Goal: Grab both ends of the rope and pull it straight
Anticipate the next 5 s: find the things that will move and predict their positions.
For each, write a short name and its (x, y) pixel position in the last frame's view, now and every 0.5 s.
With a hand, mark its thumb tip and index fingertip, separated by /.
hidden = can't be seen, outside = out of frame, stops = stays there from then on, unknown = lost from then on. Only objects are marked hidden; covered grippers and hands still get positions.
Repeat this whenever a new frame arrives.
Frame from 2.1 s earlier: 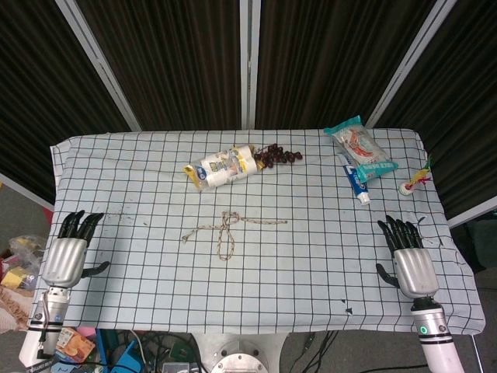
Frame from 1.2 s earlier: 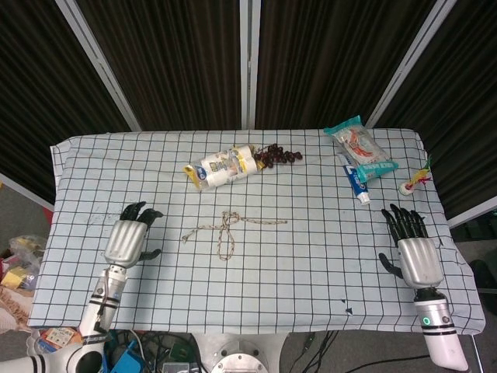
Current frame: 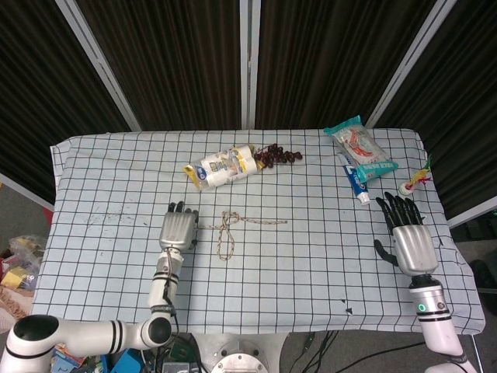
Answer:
right robot hand: (375, 240)/(377, 197) (374, 239)/(374, 197) (374, 239)/(375, 197) (373, 239)/(374, 197) (374, 239)/(376, 197) (374, 239)/(375, 197) (368, 238)/(368, 197) (340, 238)/(332, 201) (302, 235)/(289, 207) (284, 230)/(274, 212) (278, 228)/(272, 217)

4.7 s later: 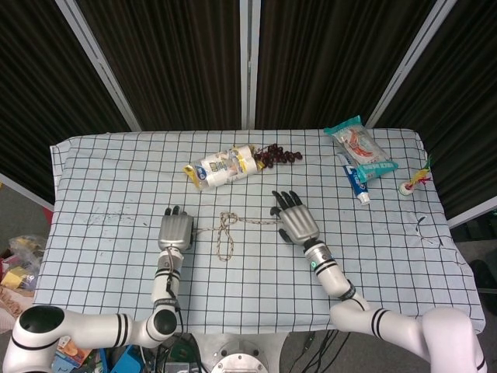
beige braided rope: (228, 230) (227, 231) (226, 231) (226, 231) (226, 232) (225, 234) (225, 234) (235, 233) (250, 237) (258, 241) (262, 241)
left robot hand: (192, 233)/(193, 229) (191, 233)/(192, 229) (189, 234)/(190, 229) (189, 234)/(190, 229) (188, 234)/(189, 229) (184, 232)/(185, 229) (174, 230)/(175, 227) (163, 230)/(164, 227) (157, 232)/(158, 229) (153, 234)/(153, 230) (148, 233)/(149, 230)
right robot hand: (280, 229)/(272, 214) (277, 228)/(272, 218) (276, 226)/(273, 222) (276, 226)/(274, 223) (277, 226)/(276, 224) (282, 226)/(281, 224) (298, 227)/(297, 224) (327, 233)/(326, 230) (354, 242)/(354, 239) (374, 247)/(373, 244) (383, 249)/(382, 246)

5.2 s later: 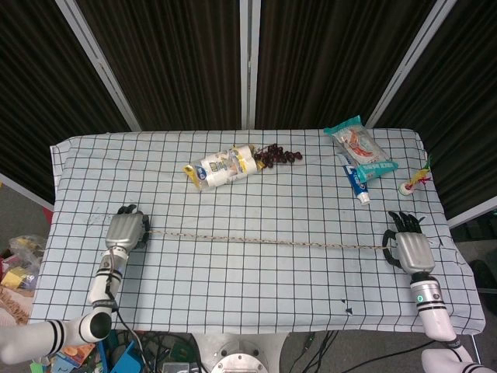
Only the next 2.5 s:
left robot hand: (148, 232)/(148, 229) (147, 235)/(148, 232) (147, 235)/(148, 232) (147, 236)/(148, 219) (128, 239)/(126, 206) (104, 249)/(98, 209)
right robot hand: (384, 249)/(384, 246) (384, 251)/(384, 248) (384, 254)/(384, 251) (387, 253)/(386, 227) (402, 256)/(405, 216) (415, 265)/(419, 222)

